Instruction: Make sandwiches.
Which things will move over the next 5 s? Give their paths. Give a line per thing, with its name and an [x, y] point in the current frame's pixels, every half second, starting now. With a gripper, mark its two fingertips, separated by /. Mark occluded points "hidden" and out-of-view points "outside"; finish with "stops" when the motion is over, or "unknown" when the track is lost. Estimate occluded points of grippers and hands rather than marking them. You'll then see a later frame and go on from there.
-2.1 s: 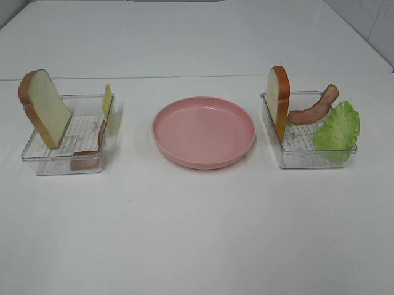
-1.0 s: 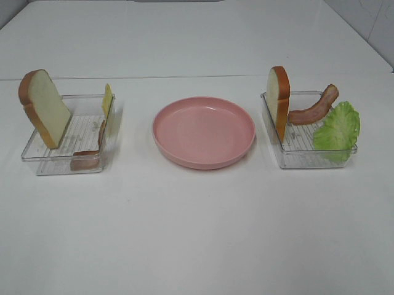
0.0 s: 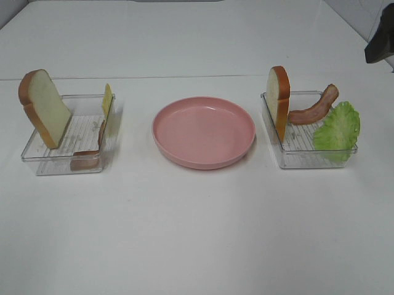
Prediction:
white bread slice: [278, 103] [278, 103] [278, 103] [278, 103] [278, 103] [279, 104] [284, 96] [267, 80] [223, 94] [186, 106] [187, 115]
right gripper: [367, 62]/[393, 54] [334, 34]/[393, 27] [280, 45]/[336, 33] [270, 67]/[322, 55] [261, 94]/[304, 85] [267, 100]/[290, 95] [280, 87]/[296, 80] [264, 71]/[282, 62] [220, 86]/[237, 78] [184, 98]/[200, 91] [186, 106]/[203, 99]

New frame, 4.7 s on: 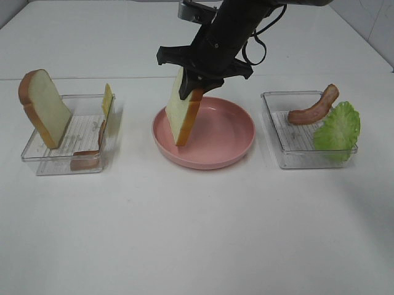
white bread slice: [184, 108] [189, 119] [198, 121] [205, 124] [207, 132] stops
green lettuce leaf: [337, 132] [337, 132] [337, 132] [337, 132] [337, 132] [337, 132] [337, 132] [337, 132] [337, 132] [337, 132] [335, 118]
right gripper: [182, 99]/[199, 92] [188, 111]/[205, 103] [190, 113]/[222, 105] [198, 104]/[244, 94] [239, 59]/[291, 40] [308, 34]/[363, 14] [354, 44]/[393, 36] [328, 90]/[383, 88] [322, 117]/[367, 115] [332, 122]/[354, 119] [338, 107]/[343, 103]

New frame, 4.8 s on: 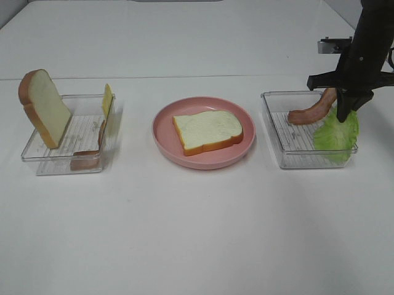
green lettuce leaf: [337, 133] [333, 97] [311, 67] [227, 72] [179, 107] [189, 123] [199, 129] [201, 131] stops
right gripper: [340, 122]/[345, 118] [333, 85]/[338, 81] [309, 55]/[314, 51] [224, 61]/[229, 57] [177, 96]/[182, 92] [189, 111]/[193, 107] [200, 118]/[204, 113] [202, 112]/[220, 98] [203, 93]/[245, 65] [237, 59]/[283, 33] [315, 49]/[368, 37]

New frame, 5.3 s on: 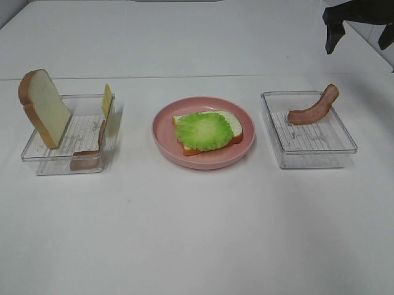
bacon strip: [316, 109] [316, 109] [316, 109] [316, 109] [316, 109] [314, 97] [308, 69] [252, 68] [193, 89] [184, 114] [191, 117]
right gripper: [329, 53]/[382, 49] [310, 91]/[357, 90] [305, 103]/[350, 102] [317, 103]/[338, 99] [324, 102]/[331, 97] [320, 90]/[327, 85] [308, 60]/[315, 55] [250, 57]/[257, 52] [192, 78]/[198, 72] [189, 104]/[193, 98] [200, 110]/[204, 103]

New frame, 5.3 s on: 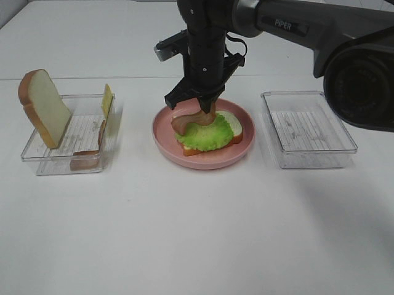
bacon strip: [195, 119] [200, 120] [204, 121] stops
right gripper: [206, 113]/[210, 106] [204, 116]/[218, 104] [206, 109]/[230, 92] [222, 57]/[258, 41] [235, 15]/[280, 0] outside outside outside outside outside outside

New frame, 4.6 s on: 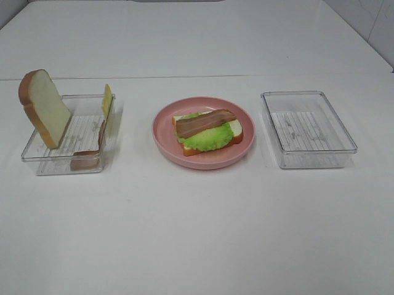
left gripper: outside outside outside outside outside outside outside outside [0, 52]/[32, 50] [18, 71]/[71, 71] [34, 96]/[102, 98]

